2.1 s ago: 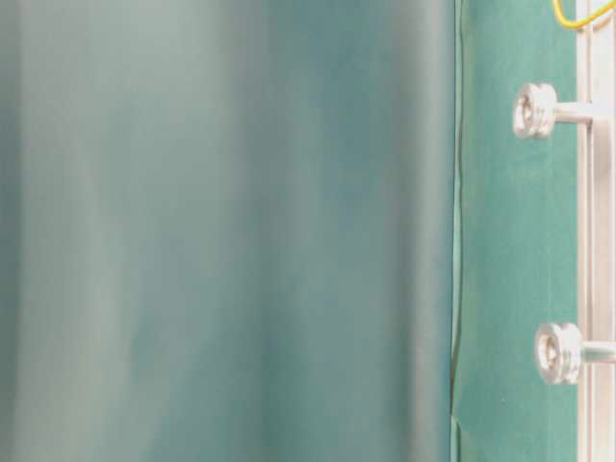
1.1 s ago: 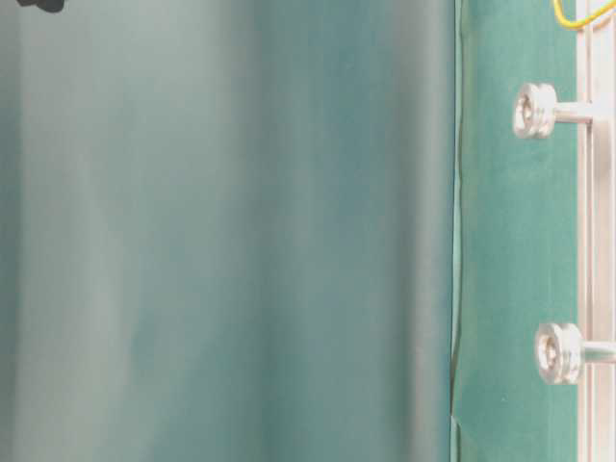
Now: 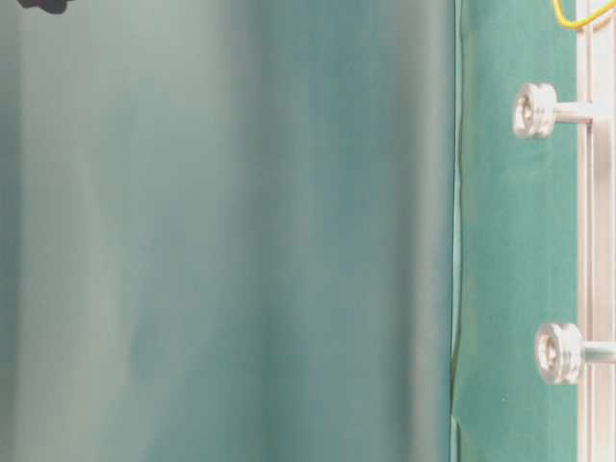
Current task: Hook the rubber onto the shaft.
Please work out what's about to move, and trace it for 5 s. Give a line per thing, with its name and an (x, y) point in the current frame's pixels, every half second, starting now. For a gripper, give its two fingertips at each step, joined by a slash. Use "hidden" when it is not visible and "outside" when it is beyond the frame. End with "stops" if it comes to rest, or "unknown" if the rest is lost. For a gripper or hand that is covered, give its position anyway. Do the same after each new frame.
orange rubber band: (584, 8) (584, 8) (584, 8) (584, 8) (586, 7) (587, 6) (589, 6) (585, 3) (580, 1) (491, 0) (443, 1)

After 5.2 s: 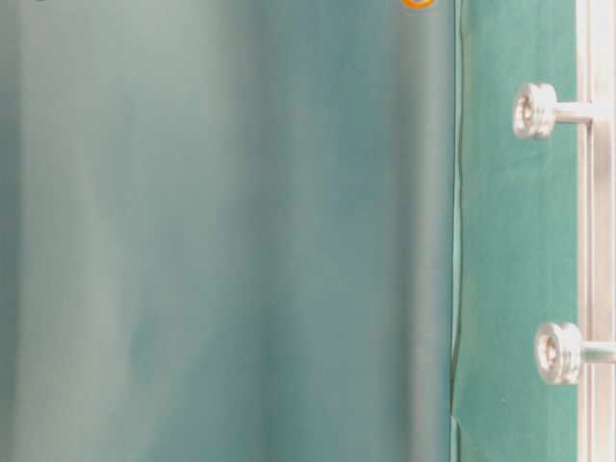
orange rubber band: (418, 1) (421, 3) (437, 7) (456, 17) (452, 44) (451, 65) (453, 79) (459, 87) (468, 91) (477, 95) (485, 91)
black robot gripper: outside outside outside outside outside (436, 9)/(433, 23) (441, 33)/(438, 47) (448, 44)/(445, 58) (458, 47)/(455, 61) (467, 49)/(464, 64) (476, 41)/(473, 57)

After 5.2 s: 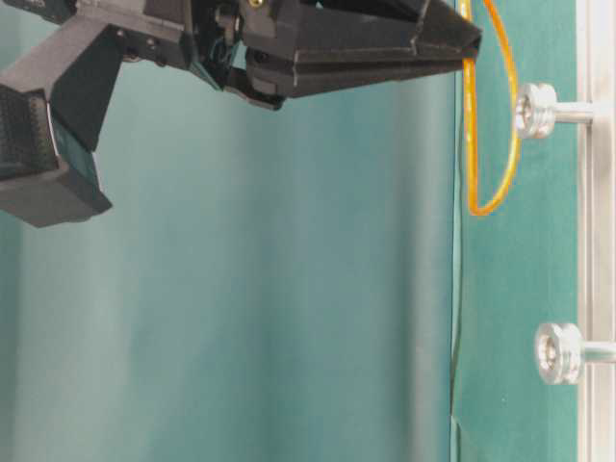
orange rubber band: (489, 89) (501, 79) (511, 64) (515, 62) (521, 76) (530, 106) (523, 120) (514, 151) (505, 188) (499, 194) (497, 196)
black robot gripper: (479, 37)/(476, 53) (499, 28)/(495, 44) (516, 5)/(511, 21) (524, 7)/(519, 20) (538, 41)/(533, 43) (548, 106)/(542, 102) (535, 142)/(529, 136) (514, 205)/(513, 198) (494, 280)/(497, 271) (482, 291)/(483, 282) (477, 294)/(479, 286)

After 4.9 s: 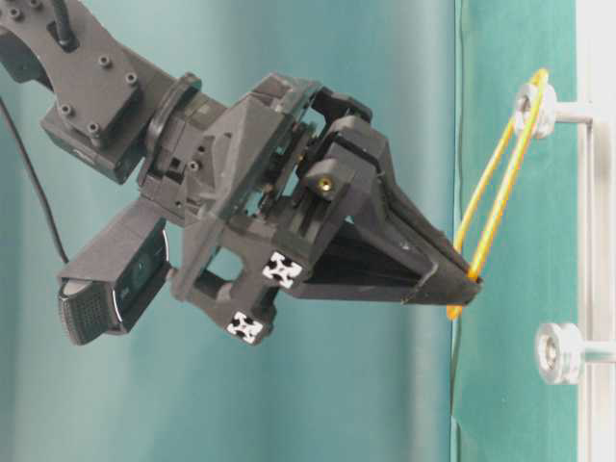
orange rubber band: (498, 194) (495, 205) (500, 215) (507, 225) (515, 236) (529, 238) (540, 239) (545, 239) (553, 237) stops
black robot gripper: (478, 291)/(480, 282) (470, 313)/(472, 304) (482, 339)/(485, 331) (495, 366)/(498, 357) (508, 391)/(512, 383) (539, 395)/(542, 387) (561, 402)/(564, 393) (572, 403)/(574, 394) (590, 386)/(592, 377) (598, 350)/(600, 340) (599, 312)/(601, 301)

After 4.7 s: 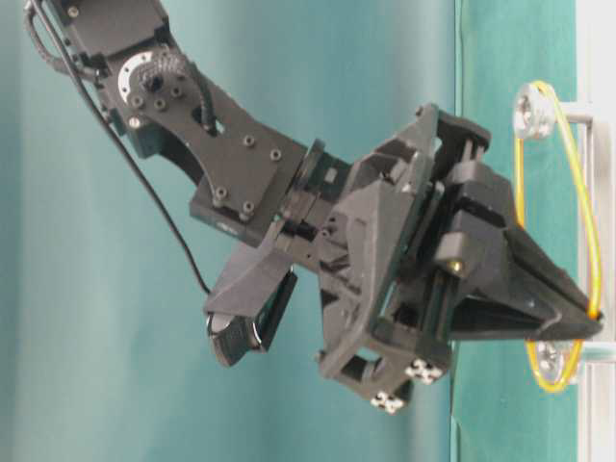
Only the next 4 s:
black robot gripper: (599, 328)/(601, 318) (599, 298)/(601, 287) (608, 273)/(608, 263) (612, 263)/(612, 253) (614, 262)/(612, 249) (600, 269)/(589, 220) (504, 262)/(502, 192) (400, 236)/(413, 173) (319, 208)/(340, 151)

